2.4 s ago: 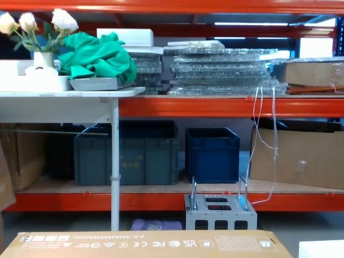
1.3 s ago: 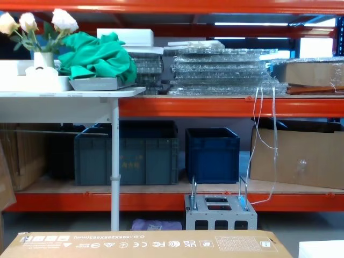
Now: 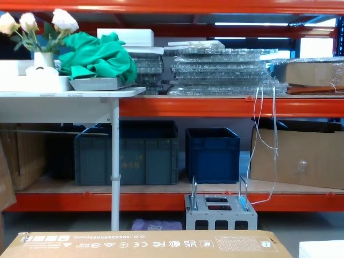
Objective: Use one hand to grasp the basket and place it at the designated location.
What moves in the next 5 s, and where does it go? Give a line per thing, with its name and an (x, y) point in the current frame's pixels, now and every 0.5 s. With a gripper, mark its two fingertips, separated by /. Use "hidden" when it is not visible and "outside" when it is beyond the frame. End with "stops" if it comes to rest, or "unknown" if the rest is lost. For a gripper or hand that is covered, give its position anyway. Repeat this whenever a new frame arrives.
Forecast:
clear plastic basket with red-brown handle: hidden hidden hidden hidden hidden hidden hidden hidden hidden (341, 145) (321, 156)

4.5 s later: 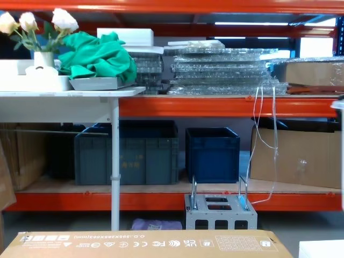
clear plastic basket with red-brown handle: (341, 145) (321, 156) (301, 159) (281, 170) (260, 183) (238, 204) (223, 225) (218, 237) (210, 247) (213, 250) (223, 251)
black robot gripper: outside outside outside outside (324, 152)/(334, 167) (303, 193)/(315, 209) (276, 235)/(290, 254) (264, 257)/(277, 257) (271, 257)/(285, 257) (277, 257)/(300, 257) (275, 257)/(328, 257)

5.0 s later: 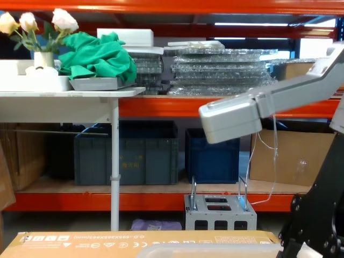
clear plastic basket with red-brown handle: (223, 251) (234, 251) (241, 251) (241, 251) (241, 251) (241, 251) (241, 251) (241, 251) (241, 251) (241, 251) (224, 249)
black robot gripper: (275, 257)/(328, 257) (288, 225)/(319, 257) (305, 173)/(338, 216) (316, 146)/(343, 187) (313, 155)/(342, 197) (300, 188)/(332, 237) (286, 227)/(317, 257) (274, 253)/(307, 257) (270, 257)/(300, 257) (274, 257)/(291, 257) (276, 257)/(289, 257)

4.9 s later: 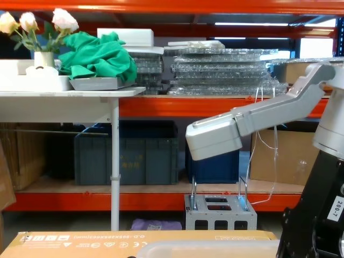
clear plastic basket with red-brown handle: (226, 249) (216, 247) (222, 232) (241, 211) (275, 185) (305, 158) (329, 123) (342, 103) hidden hidden hidden
black robot gripper: (276, 257)/(289, 257) (276, 257)/(289, 257) (283, 243)/(293, 253) (288, 233)/(296, 249) outside outside outside outside outside outside outside

